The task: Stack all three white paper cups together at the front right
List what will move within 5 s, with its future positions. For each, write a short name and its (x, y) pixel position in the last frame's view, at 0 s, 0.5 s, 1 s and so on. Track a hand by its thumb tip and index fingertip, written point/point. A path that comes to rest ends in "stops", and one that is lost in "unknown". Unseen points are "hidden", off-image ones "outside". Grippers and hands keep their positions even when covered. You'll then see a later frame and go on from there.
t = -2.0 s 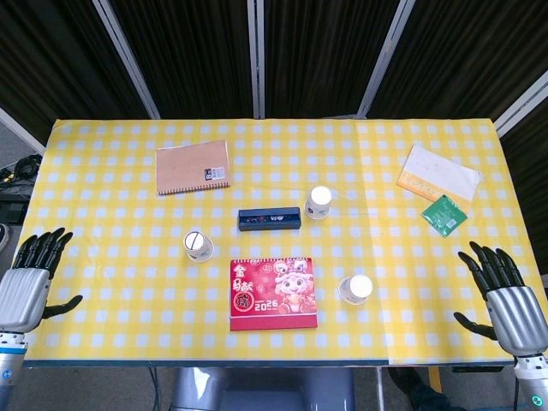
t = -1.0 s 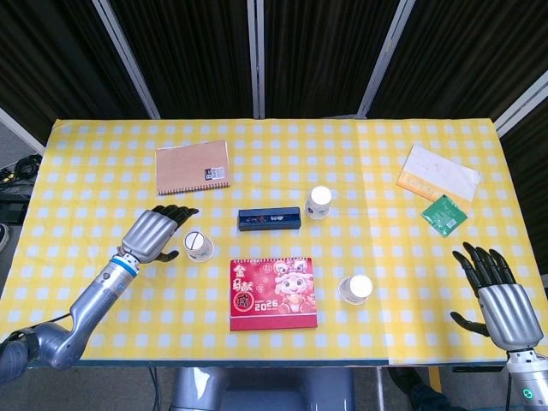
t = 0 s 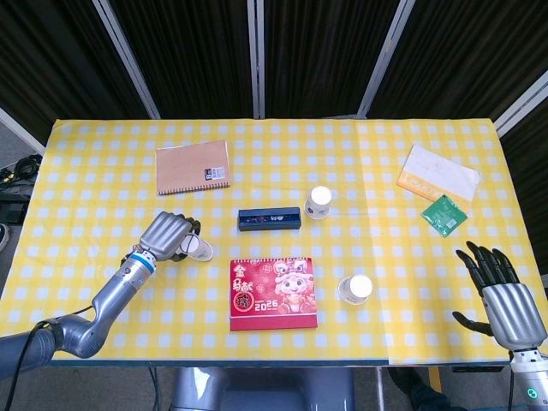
white paper cup with black line: (196, 247) (228, 243) (281, 287) (283, 296) (284, 295) (284, 295) (284, 295) (284, 295) (284, 295) (285, 296) (296, 286)
left robot hand: (182, 256)/(198, 232) (211, 253)/(230, 229) (267, 289)/(294, 271) (272, 299)/(299, 283) (265, 281)/(312, 243) (169, 244)/(185, 187) (73, 267)/(61, 203) (63, 275)/(51, 210) (68, 277)/(58, 212) (71, 279)/(62, 214) (75, 282)/(66, 215)
right robot hand: (453, 313)/(456, 251) (457, 310)/(464, 247) (467, 304)/(478, 241) (471, 302)/(483, 239) (467, 304)/(478, 241) (460, 304)/(468, 241) (397, 295)/(380, 235) (336, 310)/(302, 266) (310, 311)/(275, 275) (301, 308)/(272, 278) (307, 294)/(289, 271)

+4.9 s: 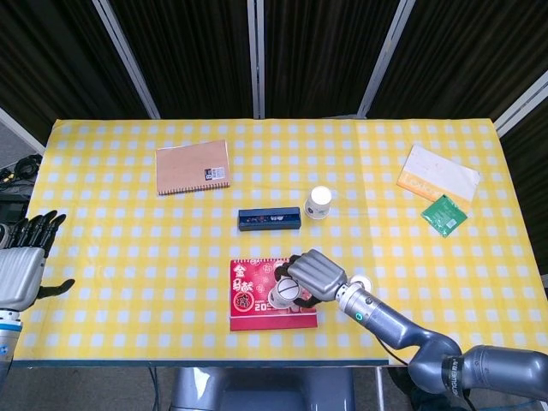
white paper cup with black line: (284, 293) (342, 258) (362, 277) (364, 282) (363, 283) (357, 288) stops
right robot hand: (295, 301)/(277, 278) (355, 270)/(340, 241) (373, 288)/(360, 261) (374, 293)/(361, 267) (373, 292)/(360, 266) (376, 292)/(358, 261) (380, 262)/(362, 231) (354, 222)/(340, 174) (328, 218)/(315, 176) (325, 211)/(316, 178) (326, 207)/(320, 183)

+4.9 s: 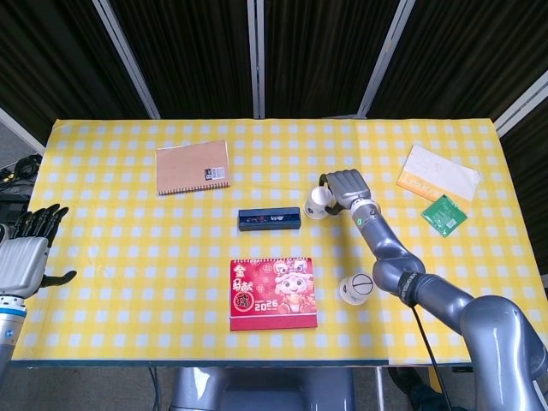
white paper cup: (318, 202) (315, 198) (332, 220) (370, 262) (377, 276) (375, 279) (373, 282) (371, 281) (360, 286) (356, 288) (355, 289)
left robot hand: (75, 272)/(68, 208) (77, 273)/(70, 209) (79, 277)/(74, 213) (78, 284)/(73, 217) (77, 284)/(71, 217) (76, 285)/(70, 217) (76, 286)/(70, 218) (76, 285)/(70, 218) (75, 285)/(70, 218) (76, 284)/(70, 218) (72, 288)/(63, 222)
right robot hand: (326, 208)/(320, 184) (325, 203)/(320, 181) (345, 226)/(337, 201) (385, 271)/(375, 244) (392, 285)/(382, 258) (390, 288)/(379, 262) (389, 289)/(378, 265) (385, 289)/(374, 263) (385, 294)/(366, 259) (392, 294)/(371, 257) (427, 296)/(417, 239)

